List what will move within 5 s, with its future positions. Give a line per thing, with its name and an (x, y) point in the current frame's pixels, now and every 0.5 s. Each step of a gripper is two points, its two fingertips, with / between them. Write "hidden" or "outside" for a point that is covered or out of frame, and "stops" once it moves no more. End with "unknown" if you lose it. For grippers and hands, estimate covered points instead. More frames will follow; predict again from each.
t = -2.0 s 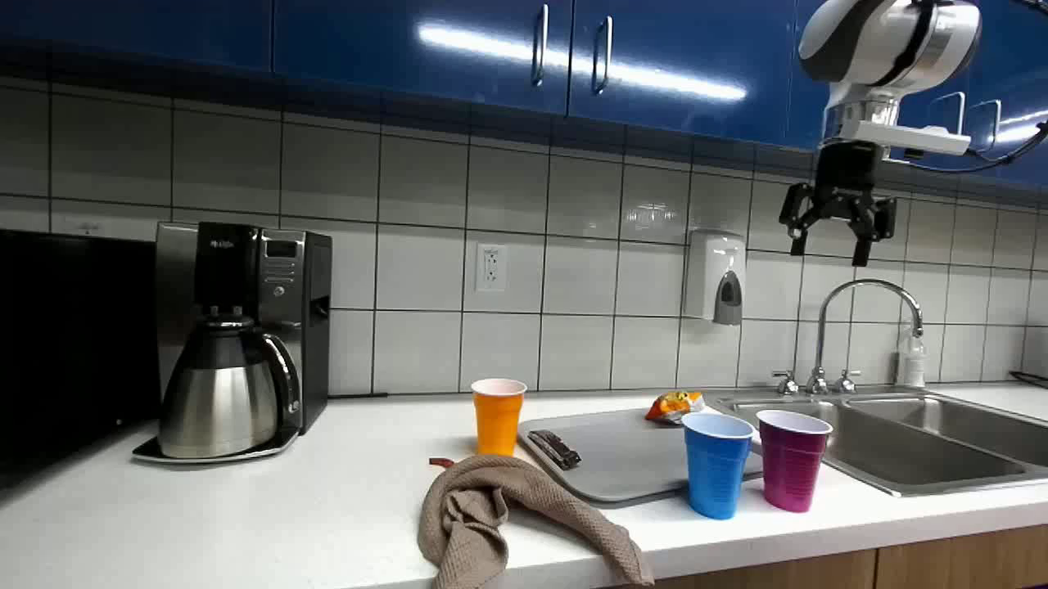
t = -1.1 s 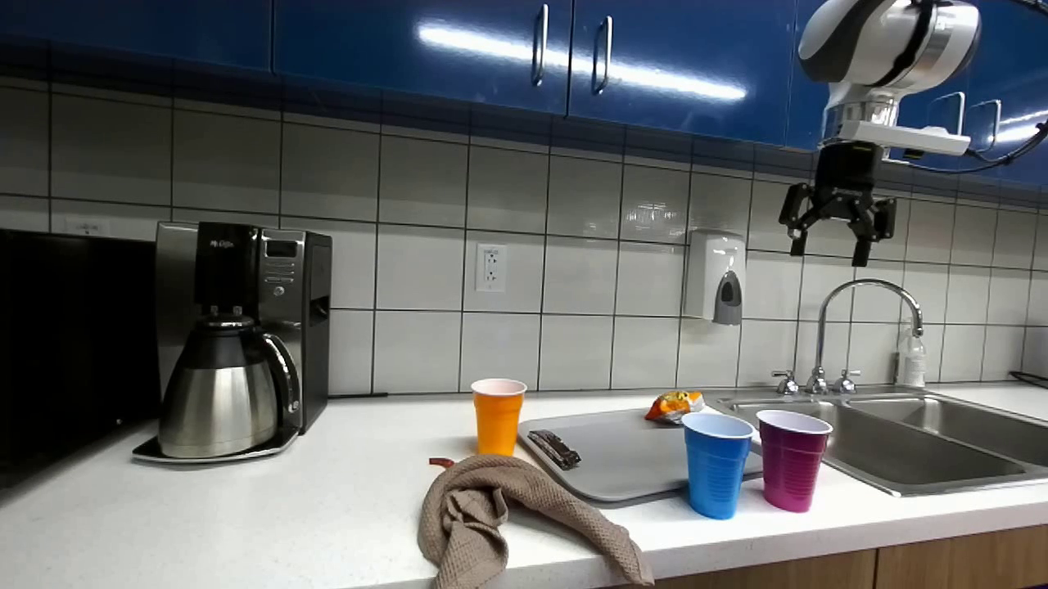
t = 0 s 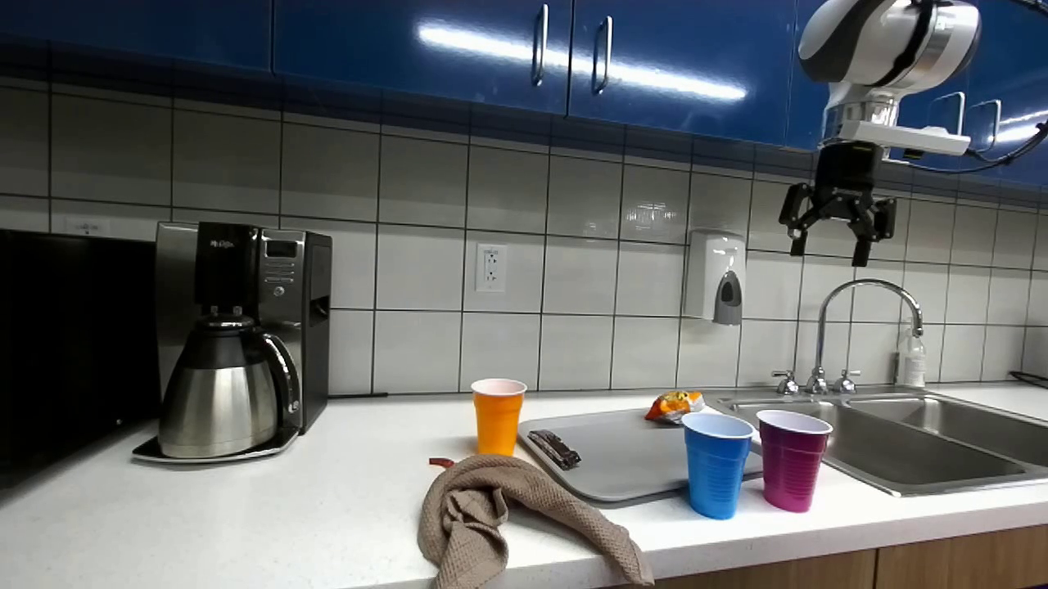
gripper: (856, 266)/(801, 257) (855, 269)/(799, 260) (855, 291)/(800, 285) (857, 316)/(802, 311) (853, 342)/(797, 340) (854, 360)/(799, 360) (863, 374)/(806, 376) (863, 388)/(807, 390) (865, 402)/(808, 405) stops

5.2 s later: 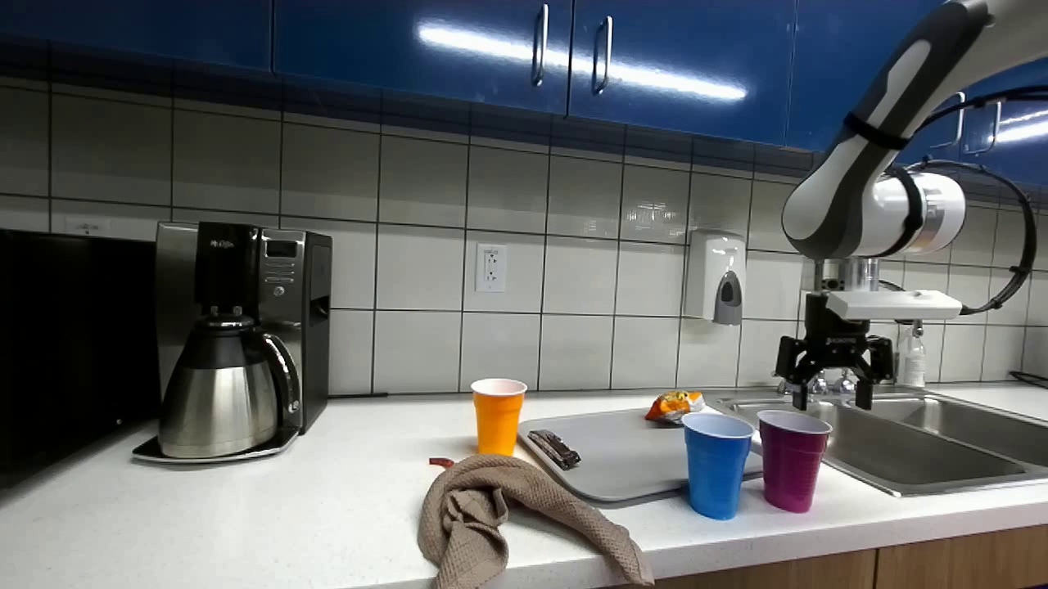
gripper: (860, 407)/(803, 409) (861, 408)/(804, 410) (861, 408)/(804, 410) (860, 414)/(804, 417) (848, 427)/(793, 431) (837, 443)/(784, 448) (837, 444)/(784, 449) (837, 443)/(784, 447) (846, 432)/(793, 438) (849, 440)/(810, 446) (836, 450)/(827, 451)

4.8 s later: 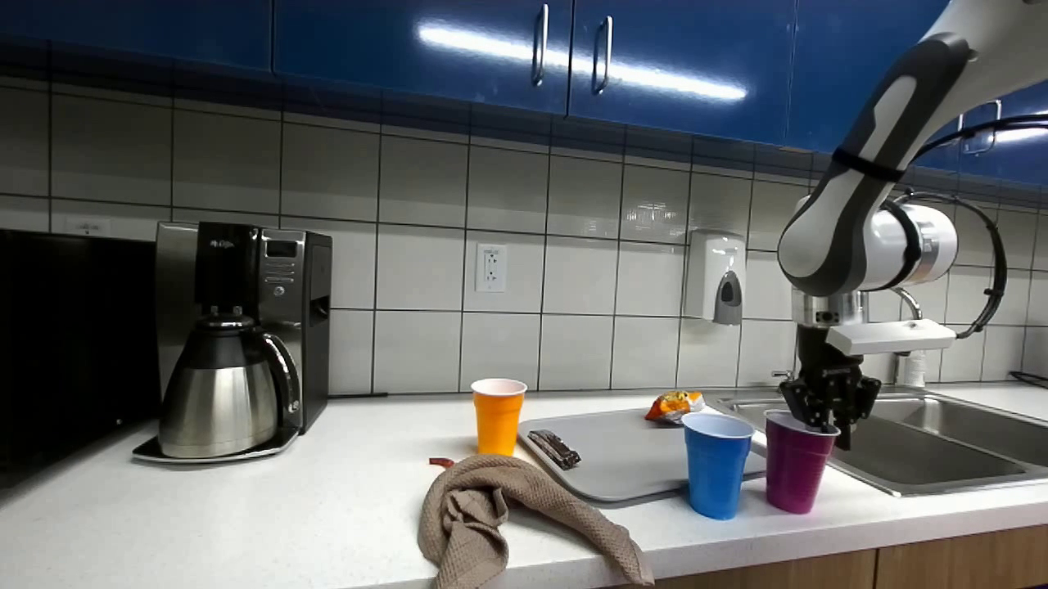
purple plastic cup: (797, 461) (804, 463) (803, 458) (796, 443) (779, 424) (756, 410) (738, 413) (728, 419) stops
gripper: (841, 447)/(821, 450) (832, 449)/(828, 449) (831, 443)/(827, 444) (824, 429)/(820, 429) (808, 409)/(804, 409) (783, 394)/(780, 394) (761, 399)/(758, 399) (754, 410)/(751, 410) (761, 412)/(745, 411) (778, 404)/(734, 400) (790, 384)/(740, 380)

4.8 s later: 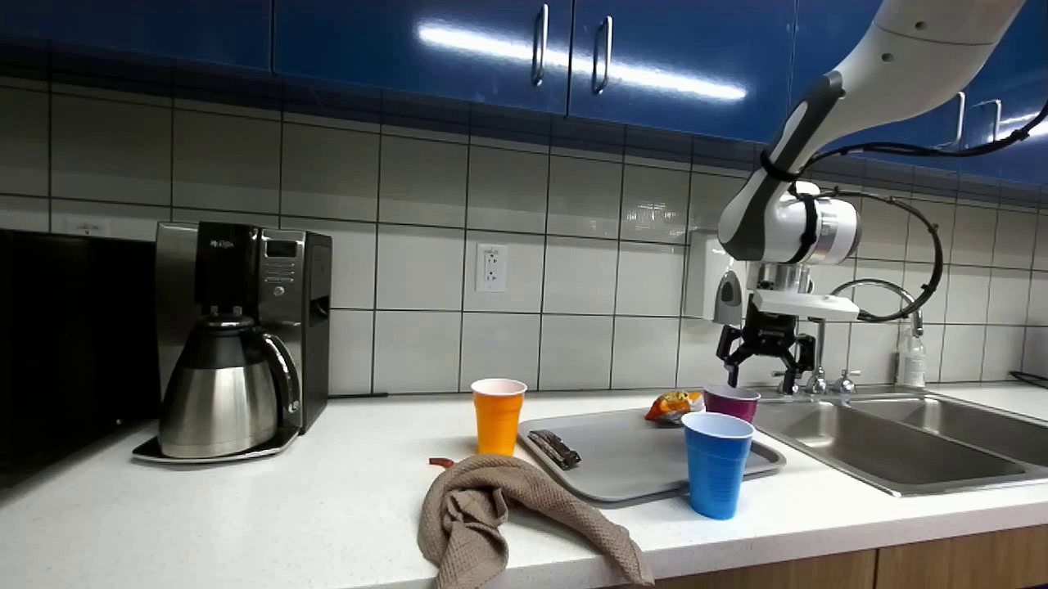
gripper: (785, 392)/(735, 387) (796, 377)/(747, 372) (807, 379)/(757, 375) (804, 387)/(755, 385) (800, 400)/(752, 400) (787, 403)/(740, 404) (781, 422)/(736, 425) (774, 429)/(729, 433) (775, 433)/(727, 438) (772, 443)/(736, 450) (759, 459)/(751, 461)

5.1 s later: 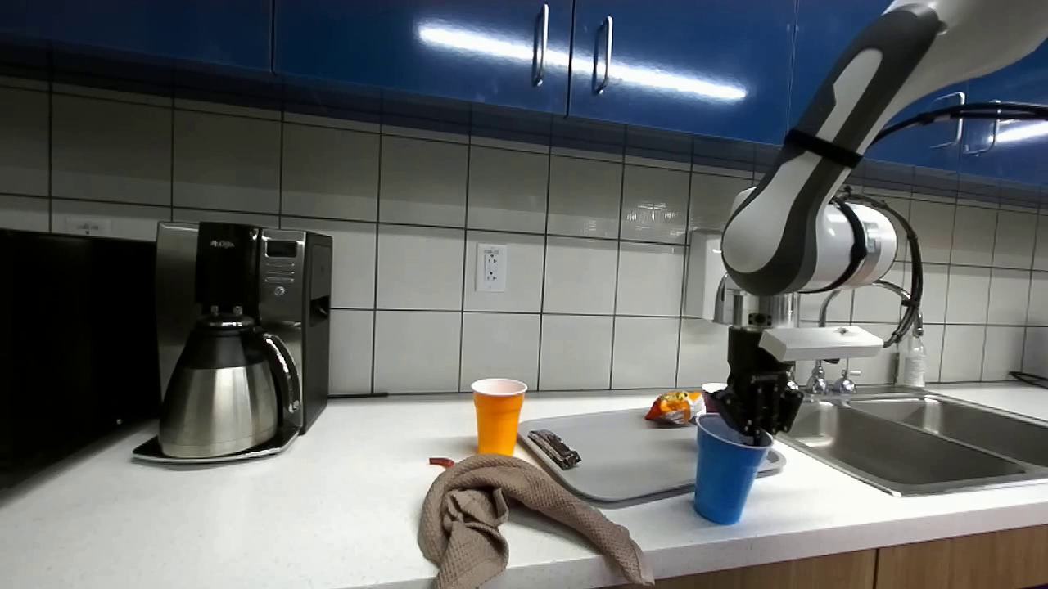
blue plastic cup: (727, 468) (717, 463) (703, 451) (683, 430) (670, 411) (668, 424) (663, 429) stops
gripper: (756, 459)/(752, 460) (749, 456)/(746, 457) (732, 442)/(728, 442) (711, 424)/(708, 423) (696, 404)/(693, 403) (695, 418)/(691, 418) (692, 424)/(688, 424) (688, 426)/(683, 426) (707, 427)/(668, 424) (722, 416)/(665, 411) (727, 396)/(670, 391)

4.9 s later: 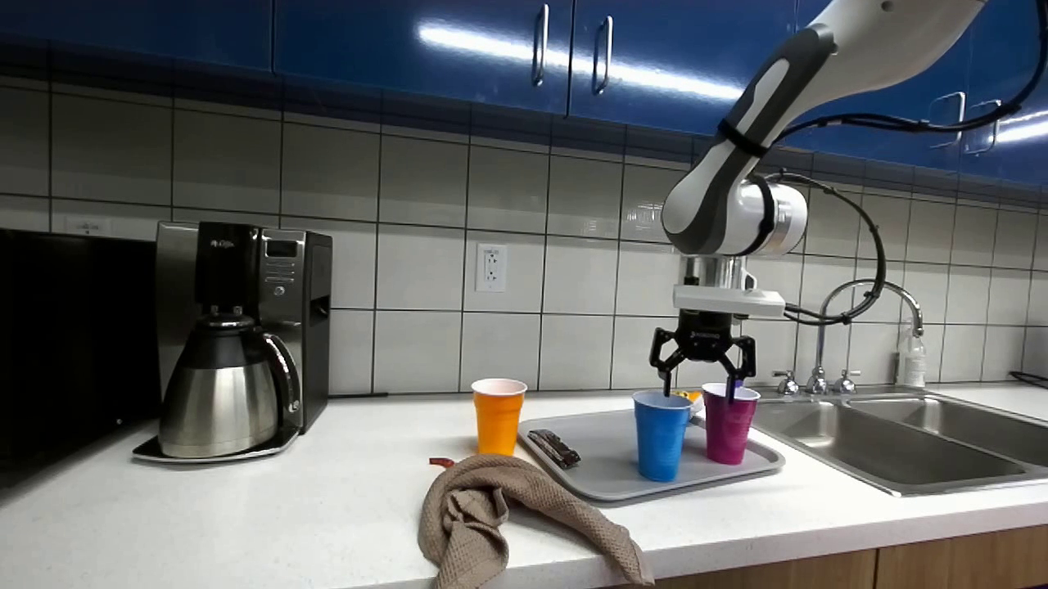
gripper: (726, 402)/(669, 396) (727, 384)/(673, 381) (728, 382)/(675, 380) (728, 382)/(675, 380) (729, 382)/(675, 380) (729, 382)/(675, 380) (726, 380)/(673, 379) (710, 371)/(658, 369) (682, 357)/(634, 356) (658, 352)/(612, 352) (629, 356)/(584, 356)

